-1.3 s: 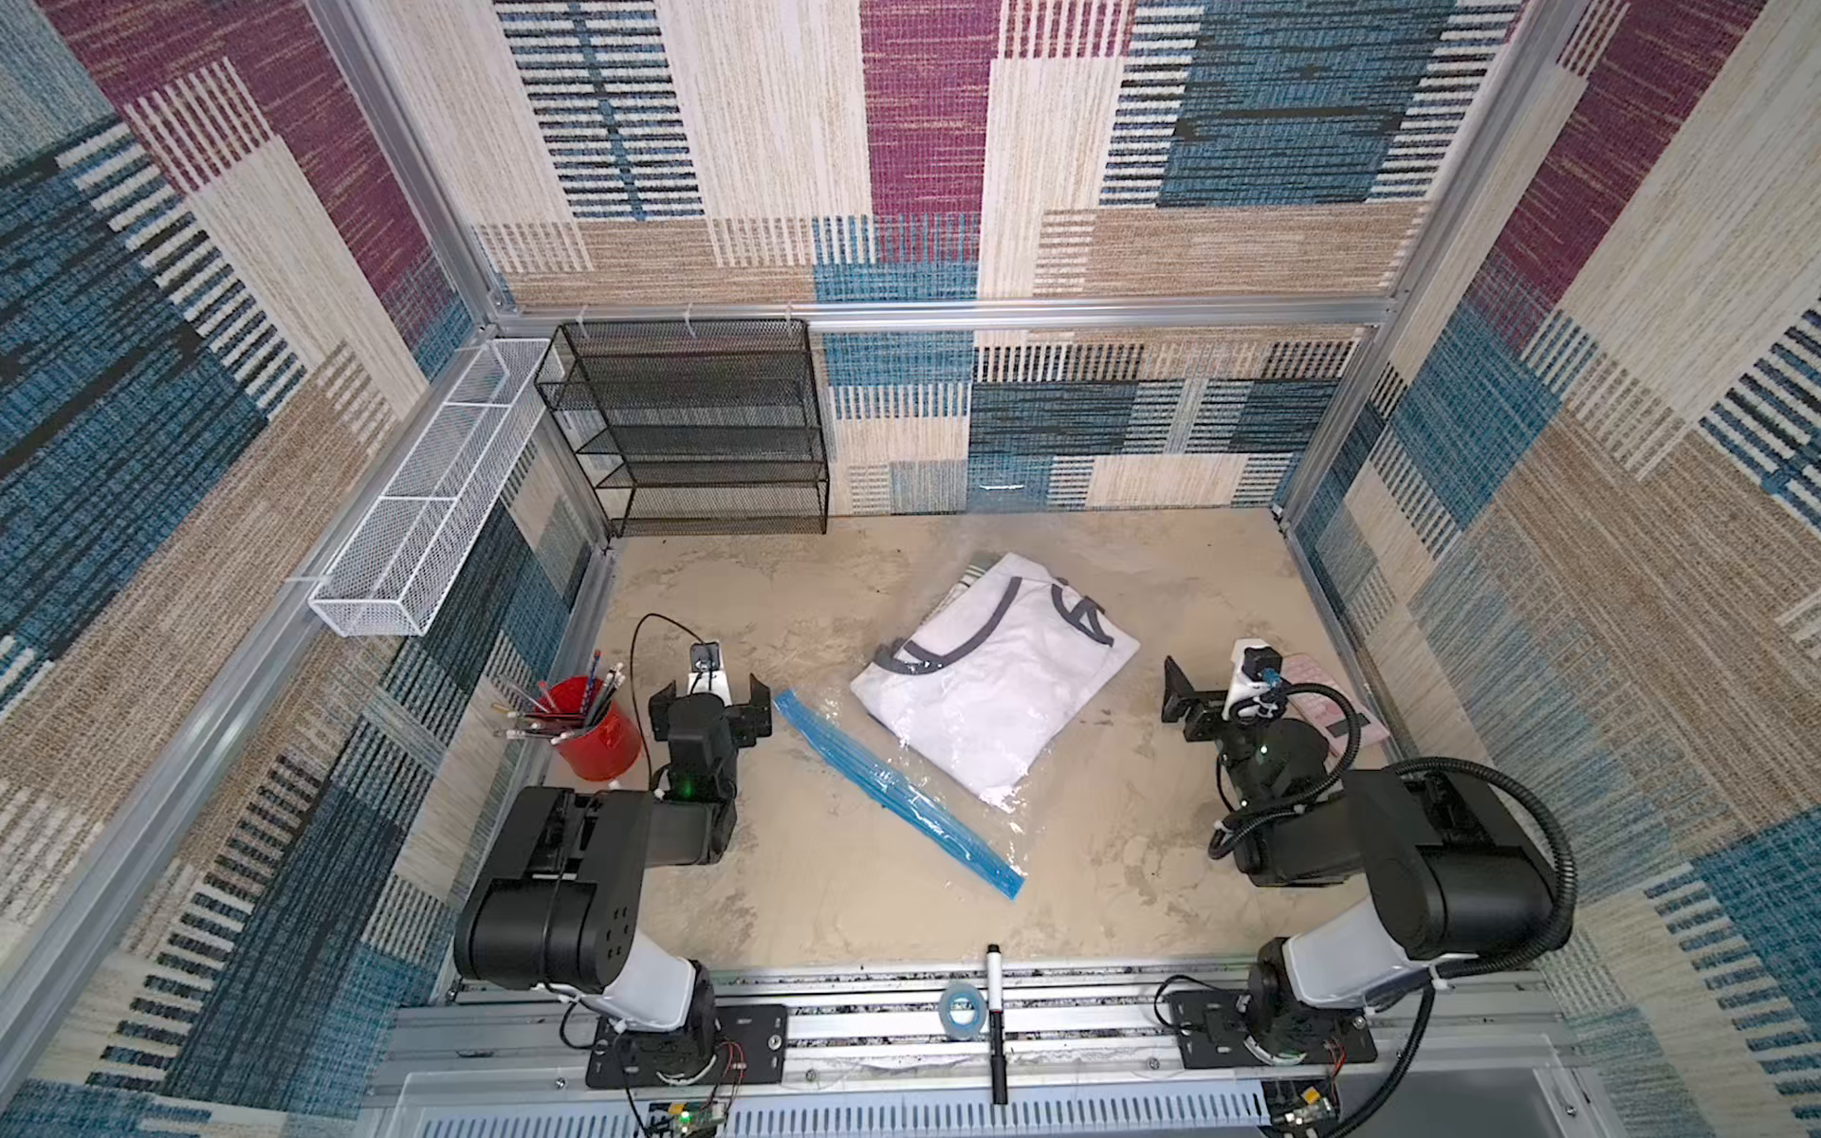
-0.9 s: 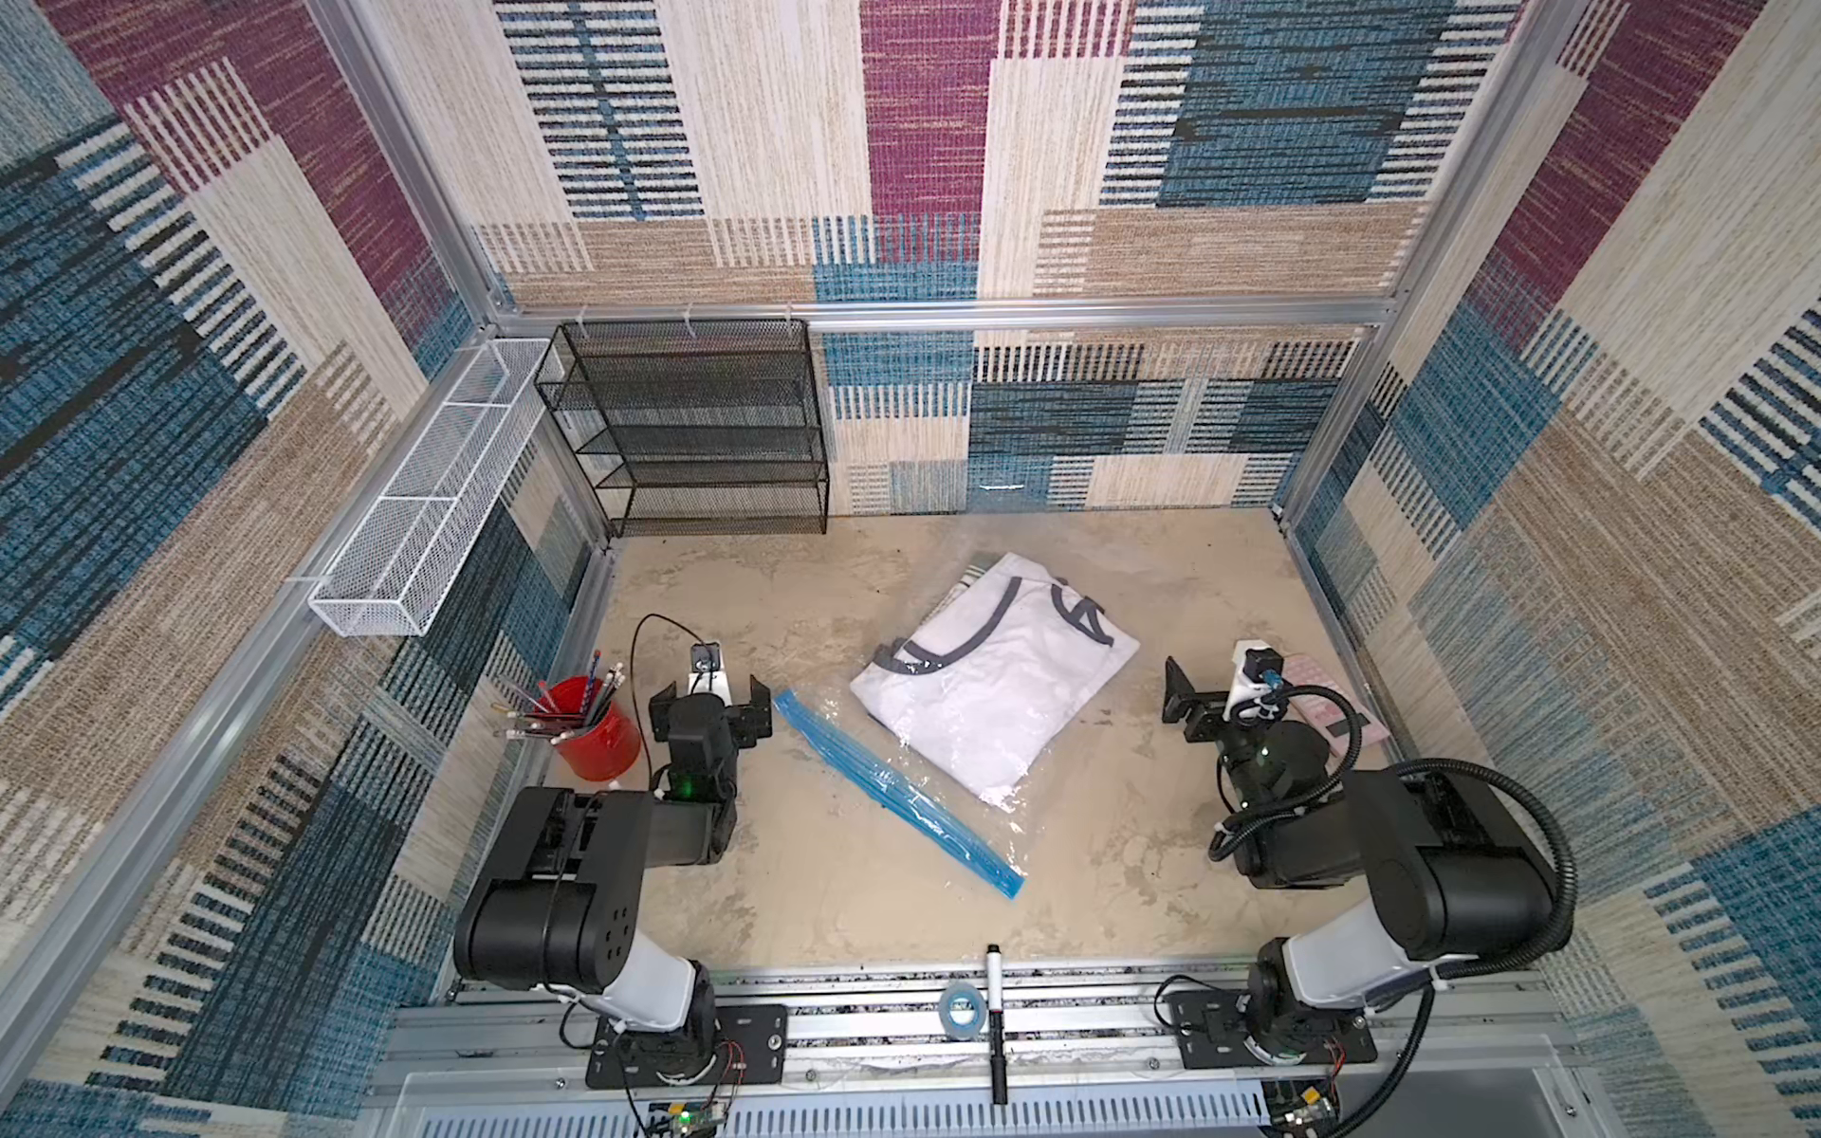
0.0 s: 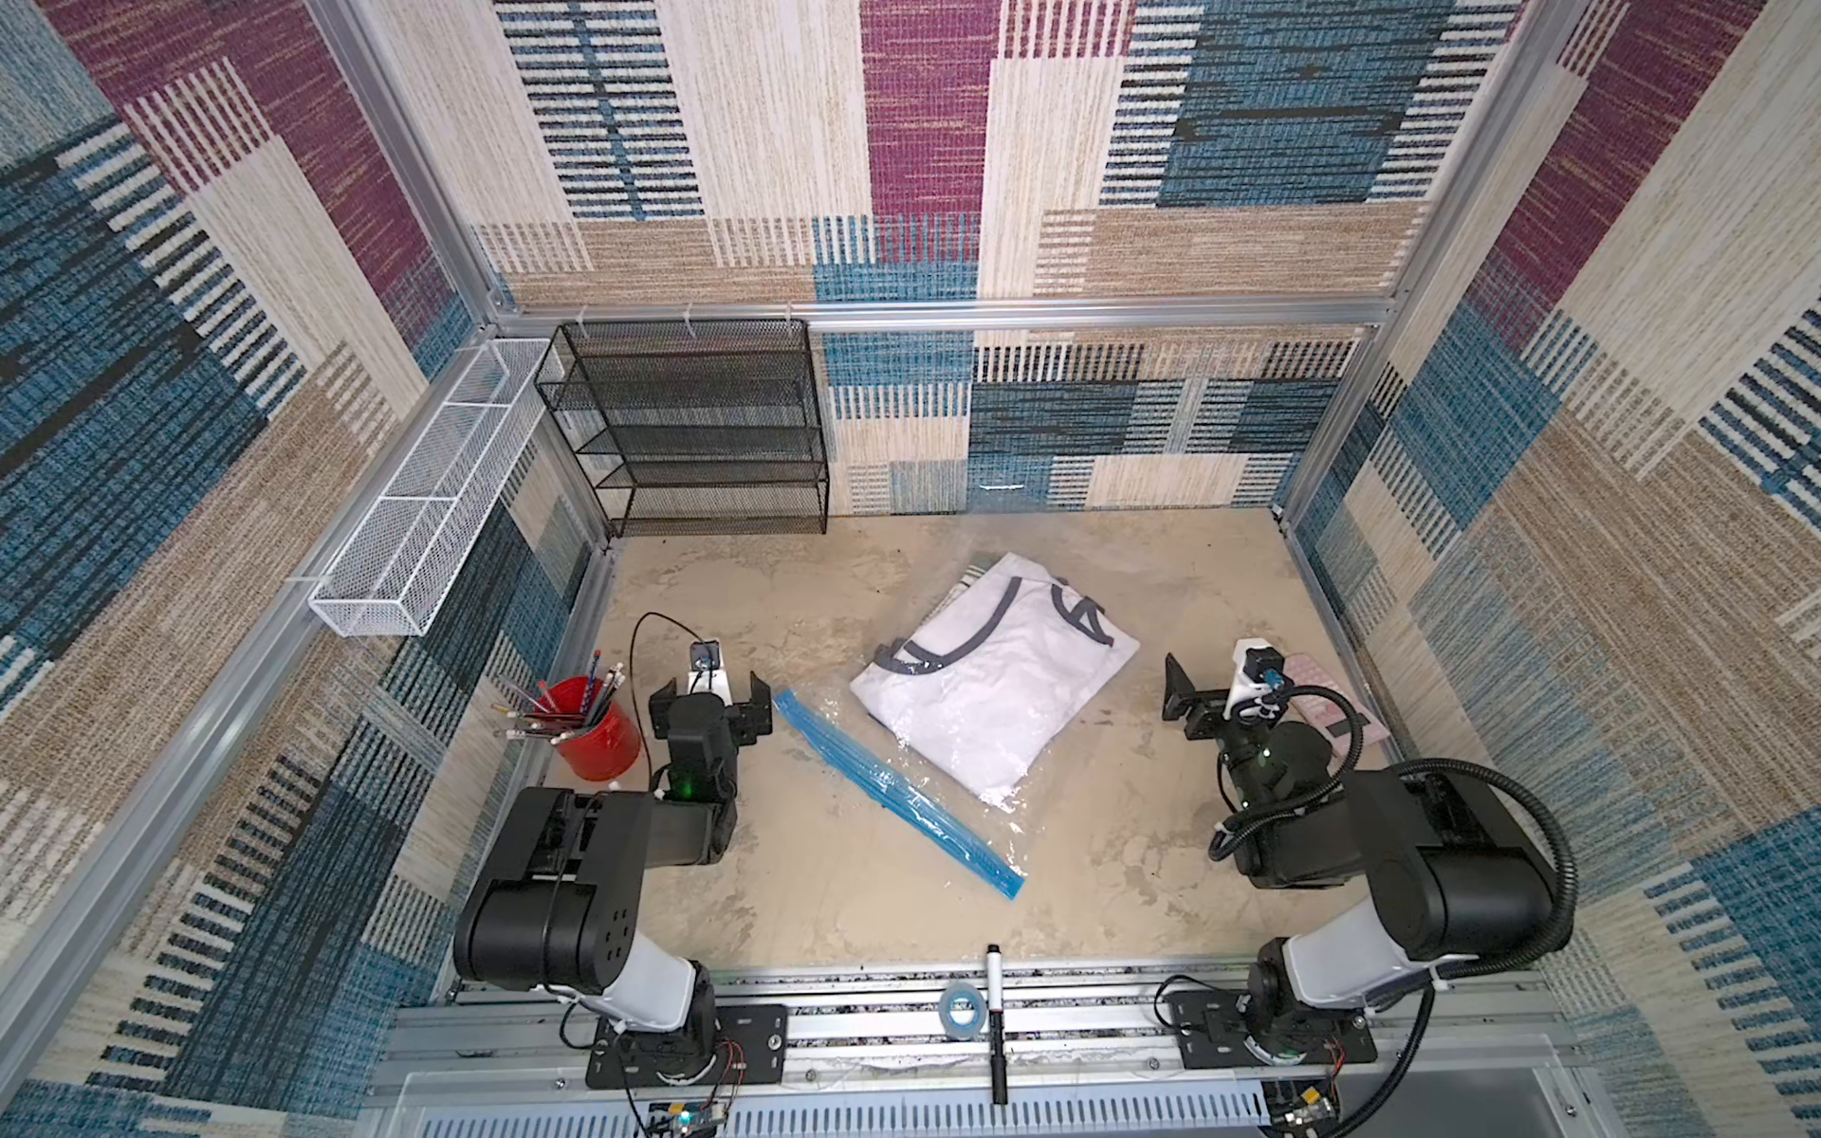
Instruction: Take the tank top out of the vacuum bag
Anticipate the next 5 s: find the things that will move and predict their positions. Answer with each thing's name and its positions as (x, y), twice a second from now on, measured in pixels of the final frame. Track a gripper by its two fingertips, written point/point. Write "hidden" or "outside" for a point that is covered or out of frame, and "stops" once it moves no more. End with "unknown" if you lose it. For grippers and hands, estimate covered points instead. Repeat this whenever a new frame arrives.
clear vacuum bag with blue zip: (973, 708) (973, 708) (973, 708) (973, 708) (973, 708) (980, 702) (993, 693) (995, 689) (994, 687) (993, 686) (1010, 672)
robot's left gripper: (677, 683)/(749, 677) (672, 690)/(741, 683) (737, 655)/(783, 640) (824, 822)/(856, 794) (855, 775)/(876, 752) (890, 701)/(891, 701) (916, 696)/(917, 696) (904, 707)/(910, 703) (829, 844)/(850, 837) (842, 780)/(872, 769) (888, 717)/(889, 717)
robot's right gripper: (1171, 657)/(1244, 652) (1182, 655)/(1257, 654) (1090, 579)/(1161, 563) (990, 739)/(1044, 693) (975, 737)/(1028, 686) (951, 761)/(999, 699) (923, 761)/(977, 703) (964, 717)/(971, 712) (965, 714)/(967, 712) stops

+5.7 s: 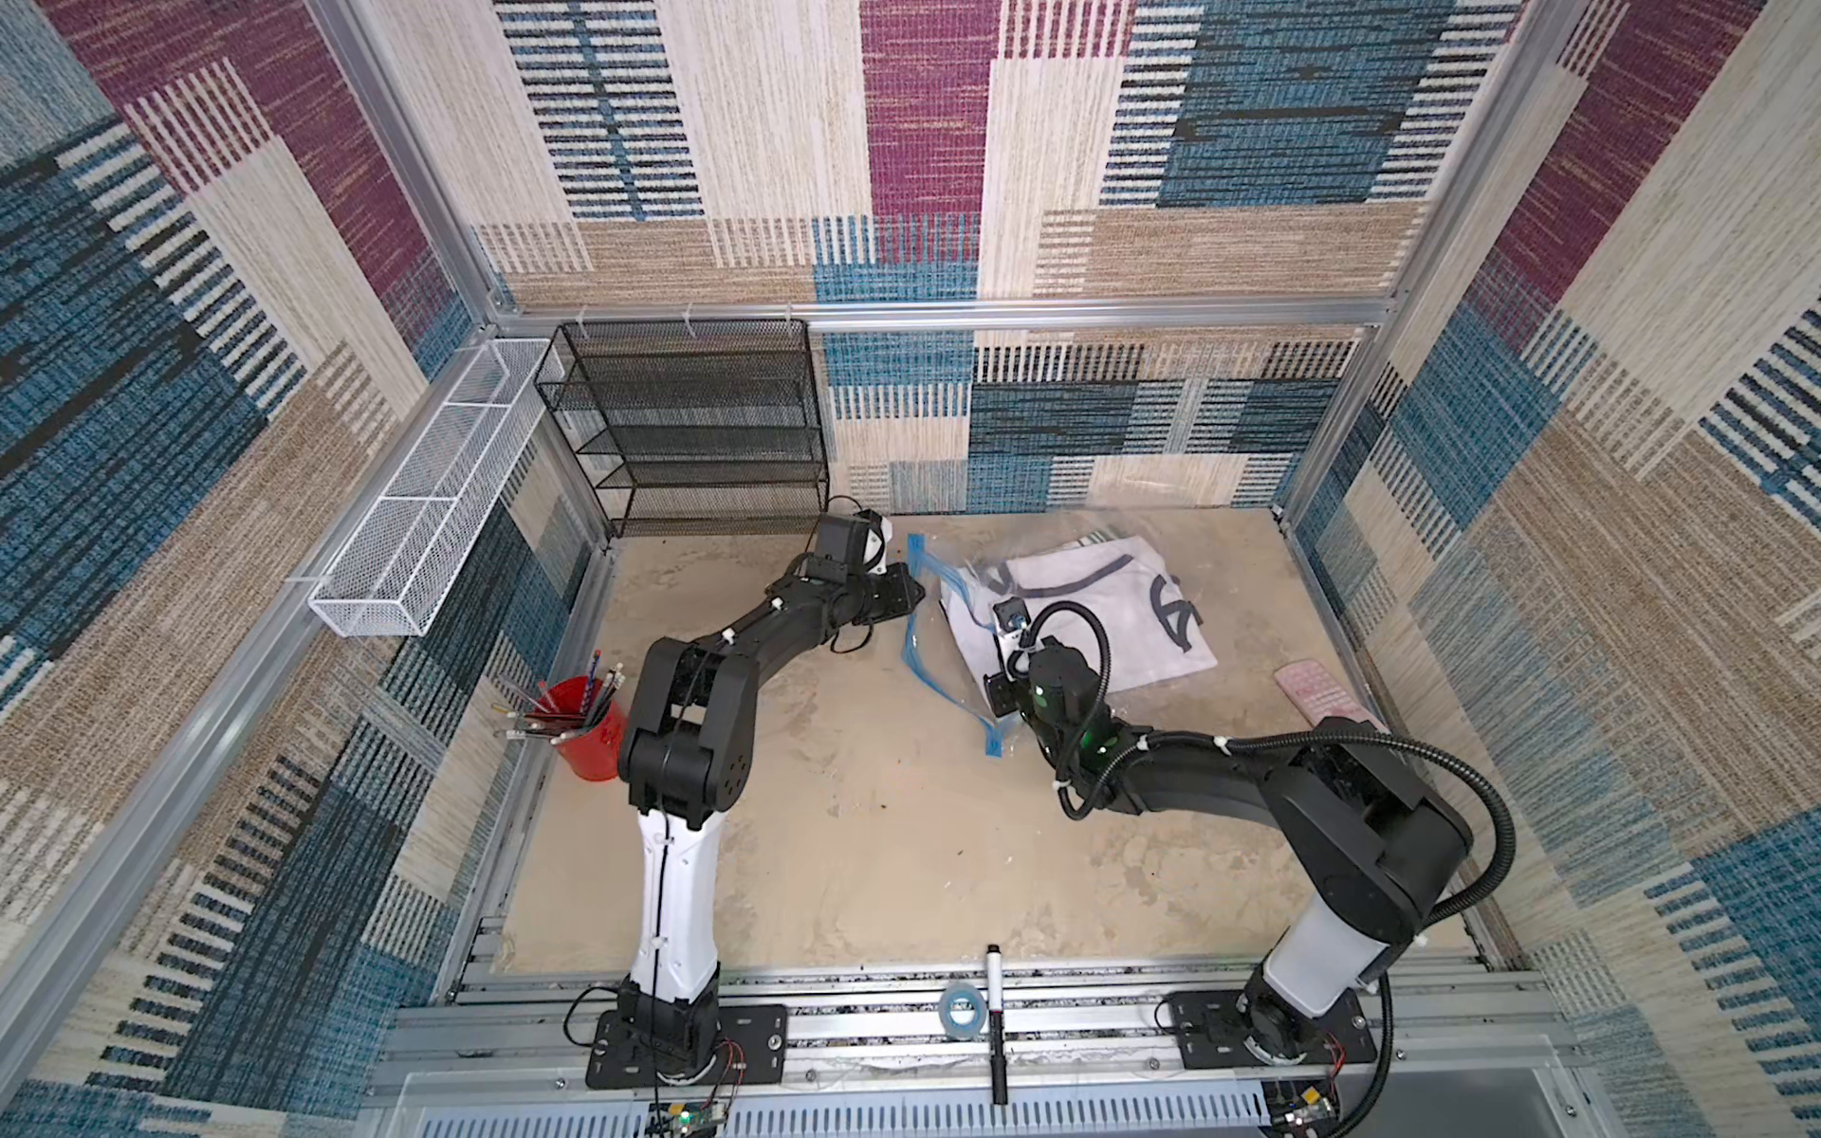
robot's left gripper: (915, 595)/(923, 592) (922, 679)/(933, 674) (971, 661)/(978, 652) (973, 665)/(980, 656) (979, 655)/(985, 648) (983, 654)/(987, 648) (989, 635)/(990, 634) (971, 644)/(972, 644) (955, 695)/(965, 684) (964, 686)/(976, 666) (981, 658)/(982, 656)

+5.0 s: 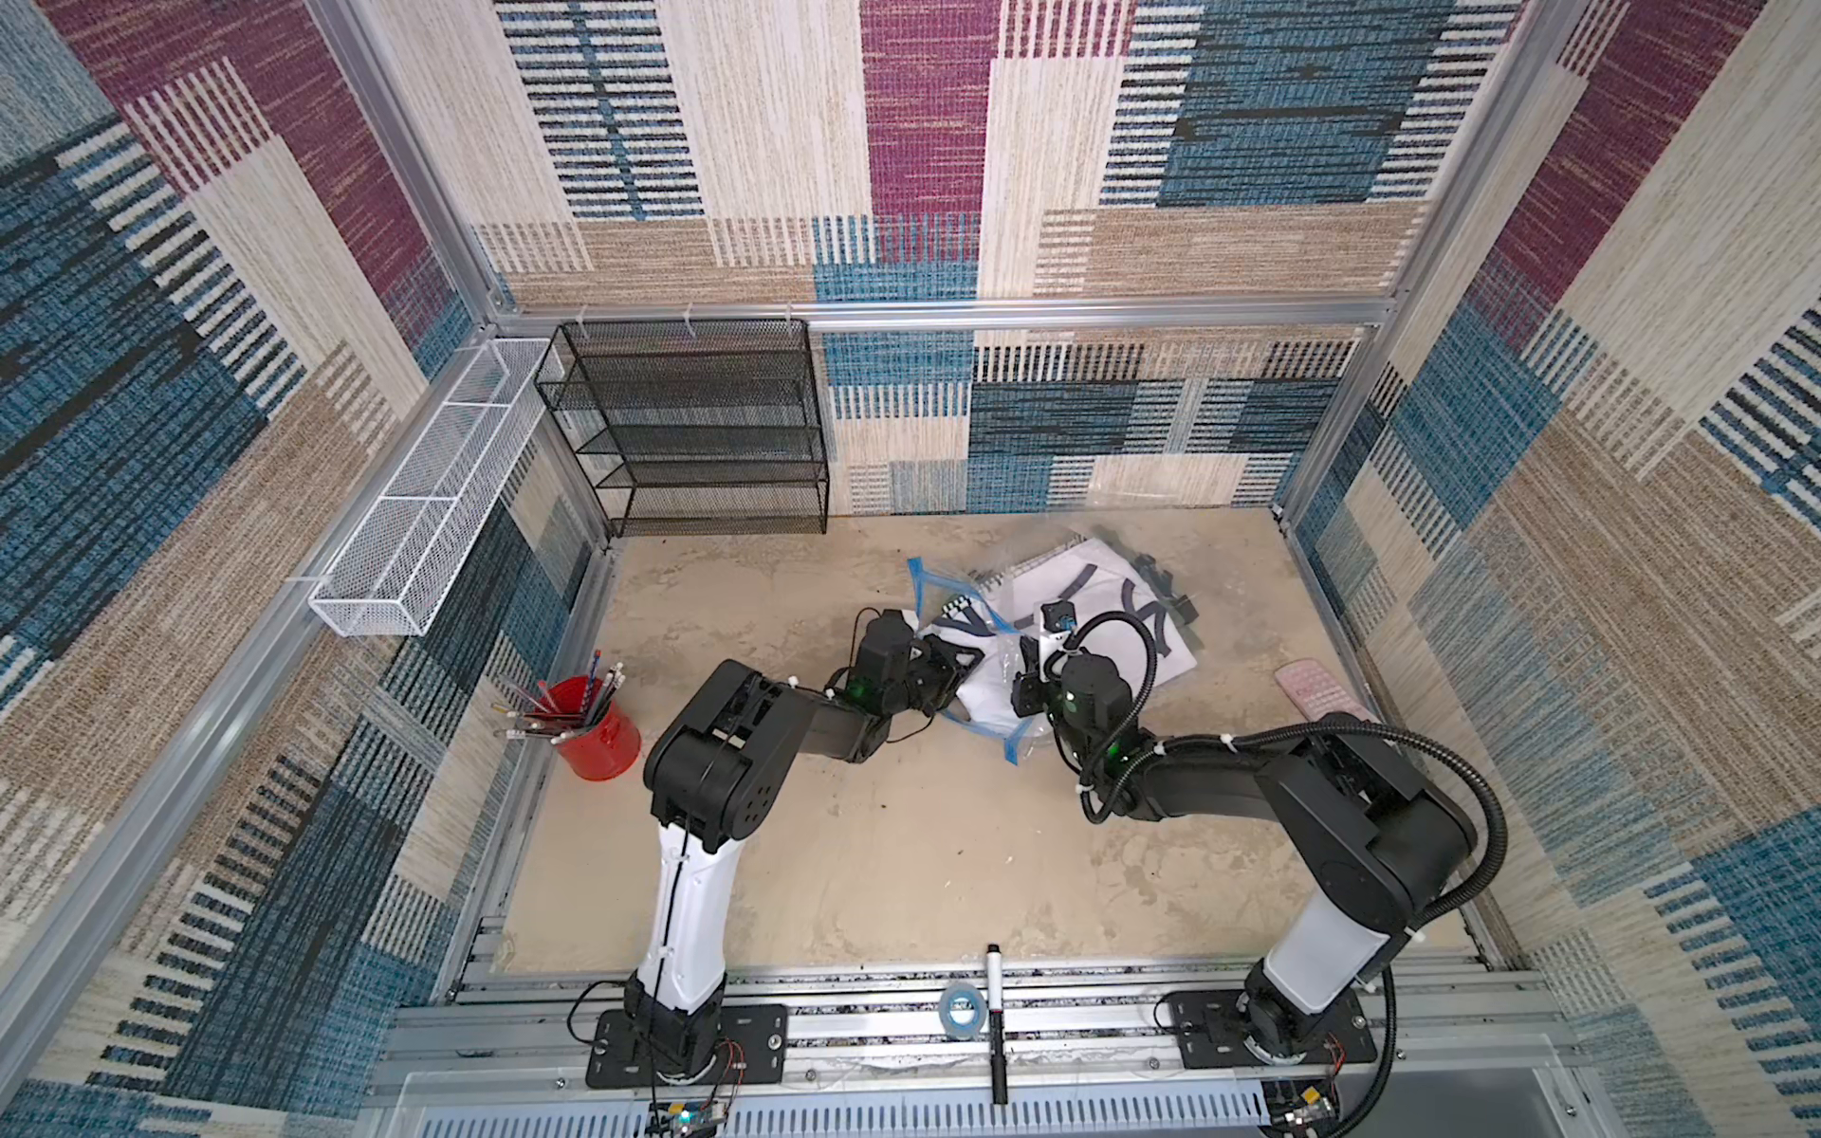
white tank top with dark trim: (1044, 629) (1036, 632) (999, 643) (956, 669) (935, 682) (907, 698) (868, 700) (812, 680) (804, 646) (822, 660) (821, 672)
robot's left gripper: (980, 660)/(983, 654) (979, 648)/(980, 647) (955, 634)/(956, 632) (926, 629)/(928, 627) (898, 636)/(899, 635) (864, 646)/(865, 644) (822, 627)/(822, 625) (786, 587)/(787, 584) (777, 465)/(778, 463) (782, 655)/(783, 654) (779, 705)/(780, 703)

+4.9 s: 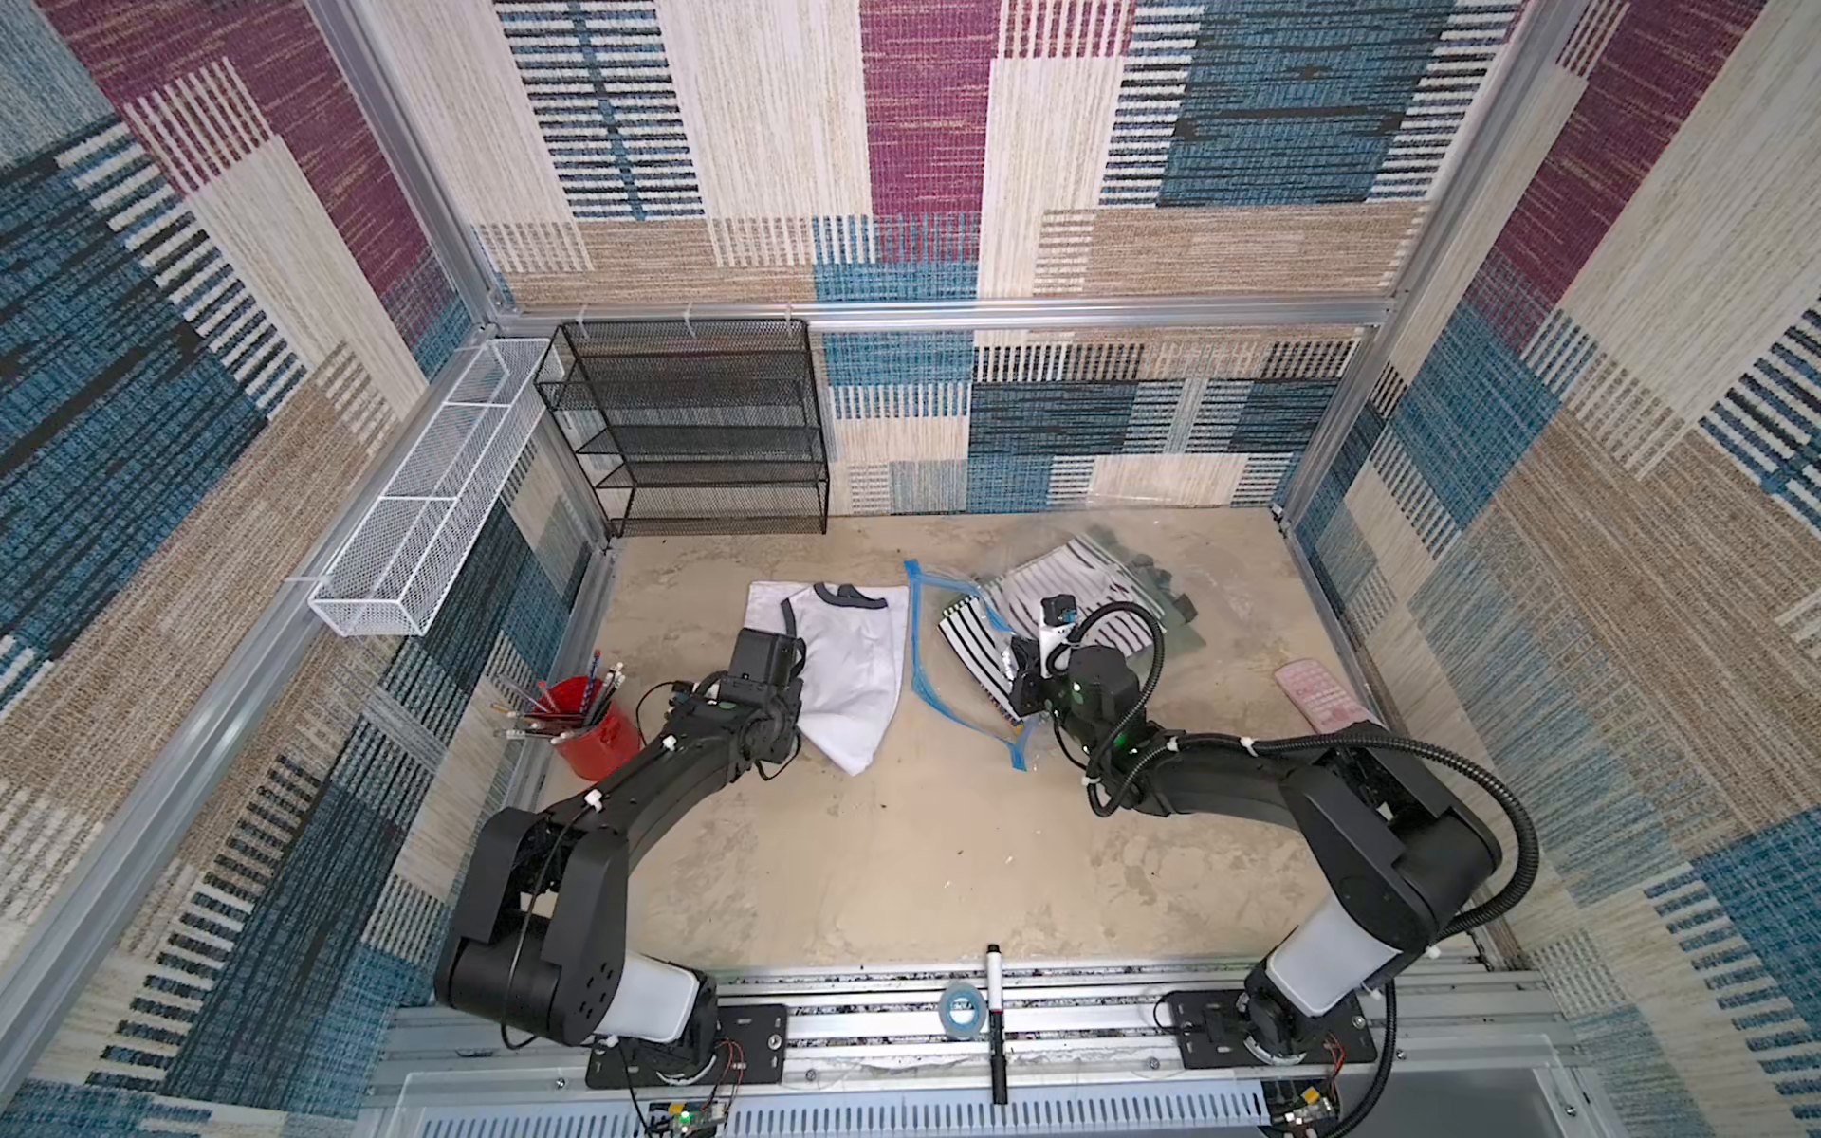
white tank top with dark trim: (822, 669) (815, 694) (805, 728) (802, 745) stops
robot's left gripper: (782, 708)/(782, 706) (769, 745)/(770, 743) (753, 822)/(767, 797) (745, 850)/(775, 831) (824, 837)/(861, 840) (845, 844)/(879, 853) (856, 855)/(873, 860) (866, 826)/(867, 826) (846, 817)/(876, 819) (730, 866)/(754, 858) (755, 804)/(787, 791)

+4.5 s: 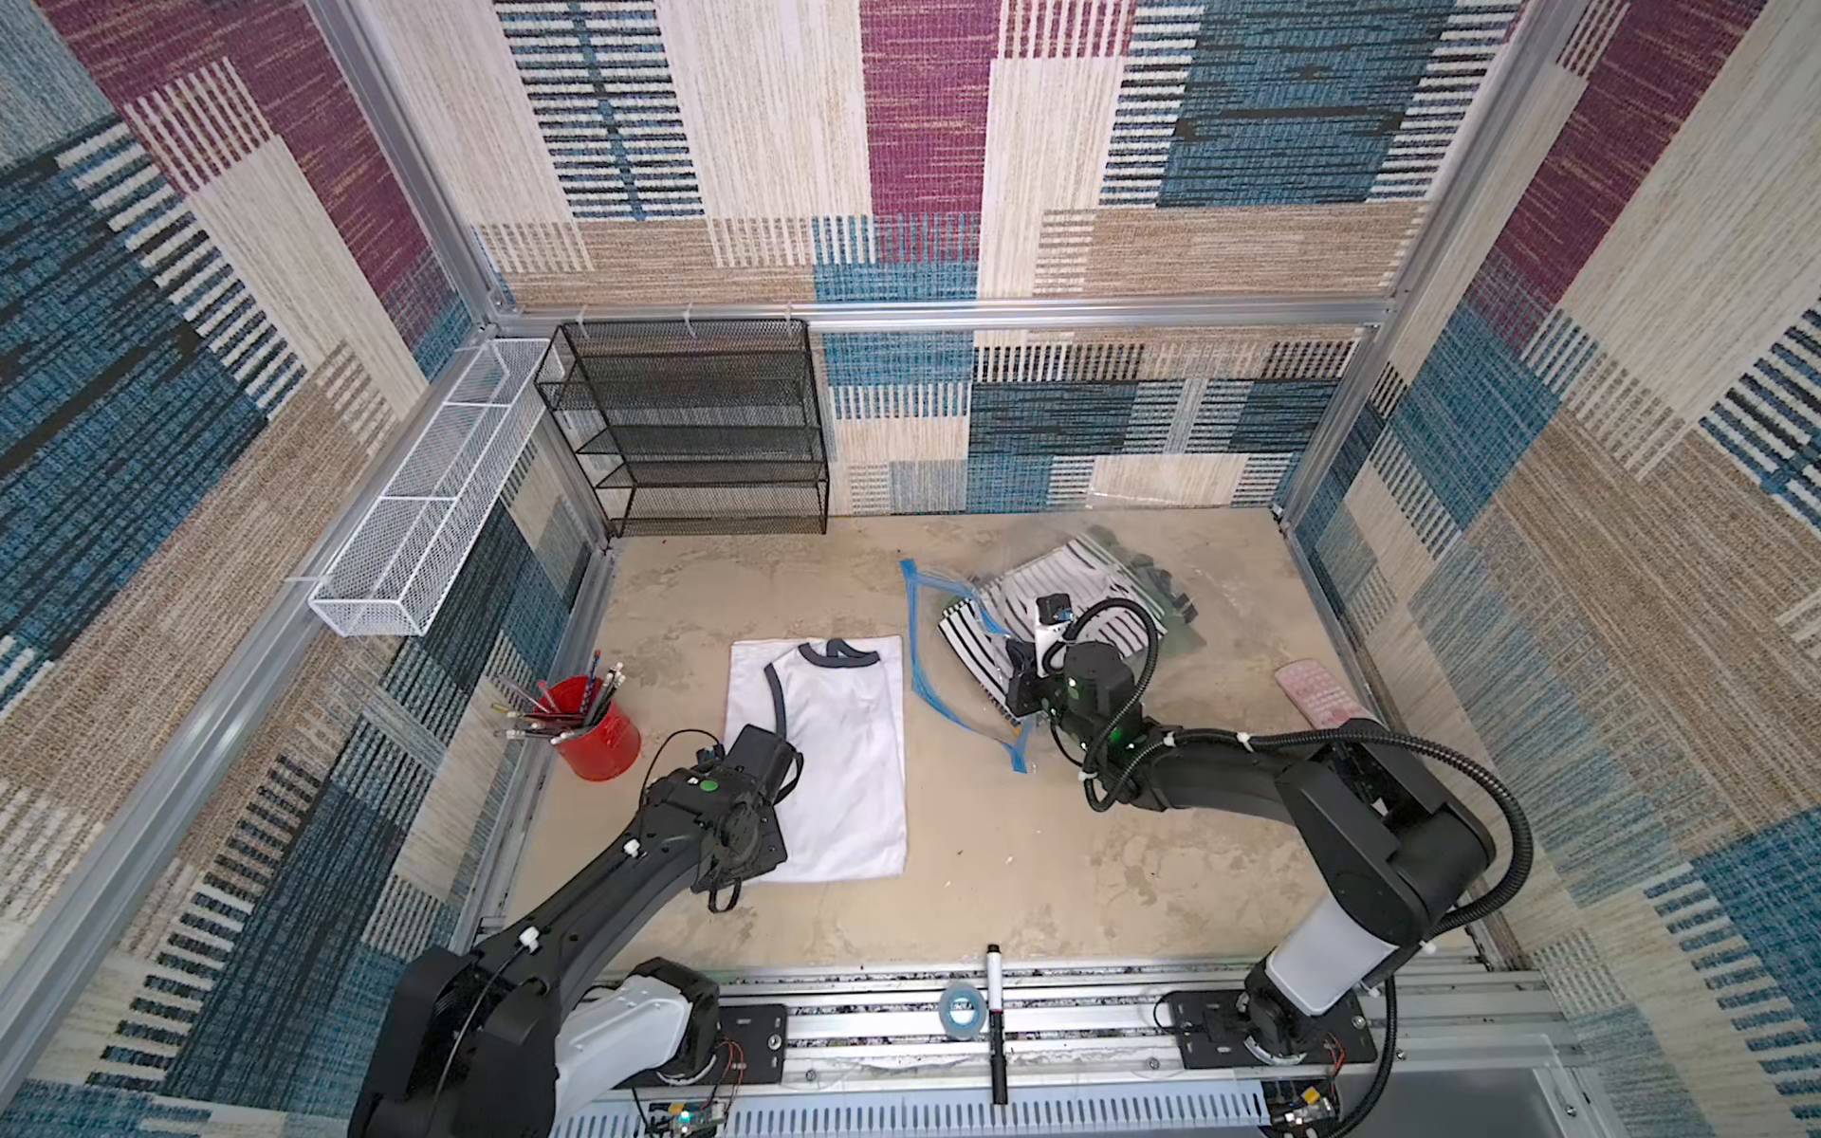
white tank top with dark trim: (811, 757) (811, 757) (811, 757) (811, 757) (811, 757) (811, 757) (811, 757) (811, 757) (804, 729) (794, 702) (785, 683)
robot's left gripper: (730, 866)/(754, 858) (755, 804)/(787, 790) (830, 670)/(851, 666) (837, 664)/(858, 661) (814, 640)/(835, 637) (807, 646)/(819, 644) (798, 629)/(817, 625) (784, 717)/(824, 708) (778, 704)/(818, 696) (767, 663)/(804, 654) (760, 654)/(797, 645)

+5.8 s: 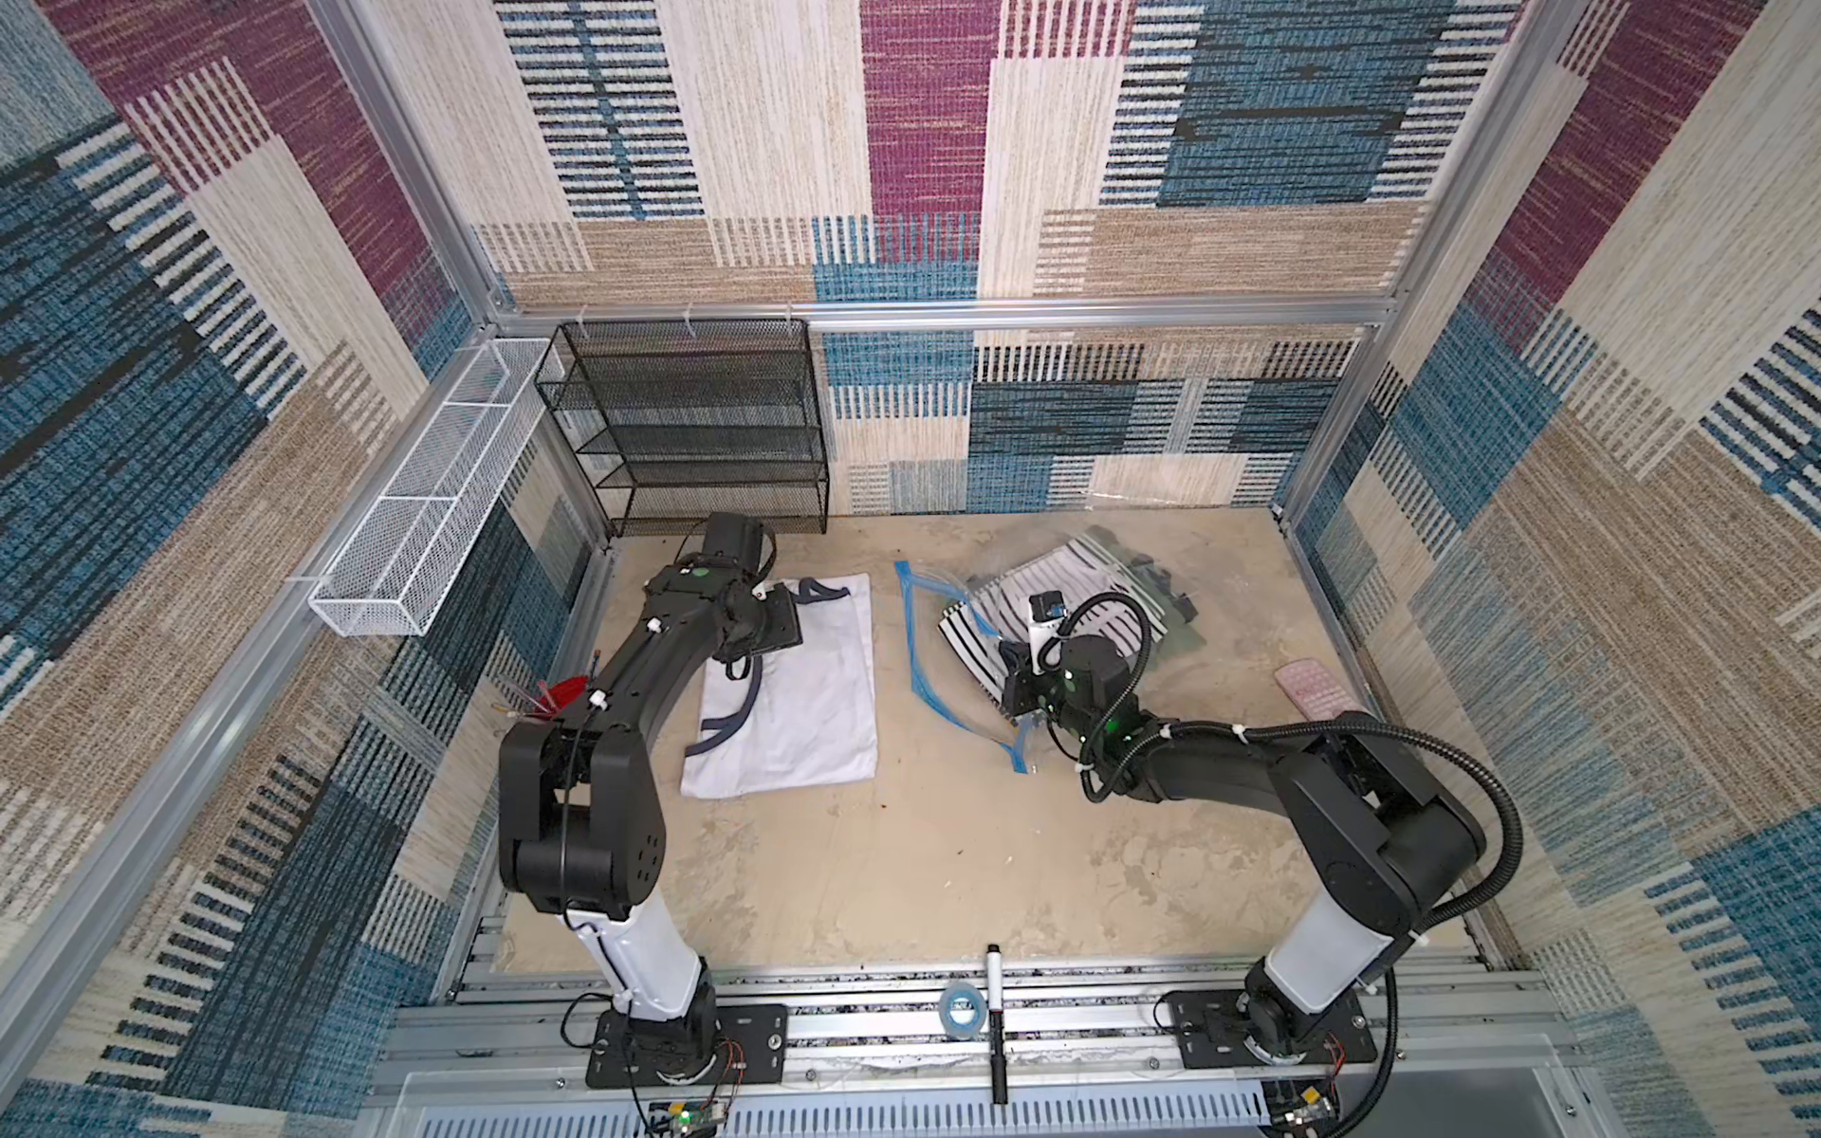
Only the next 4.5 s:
robot's left gripper: (754, 643)/(795, 632) (827, 718)/(855, 706) (943, 685)/(960, 670) (966, 683)/(978, 670) (978, 678)/(988, 667) (982, 669)/(991, 660) (986, 668)/(988, 666) (991, 637)/(991, 637) (958, 672)/(959, 671) (932, 705)/(947, 692)

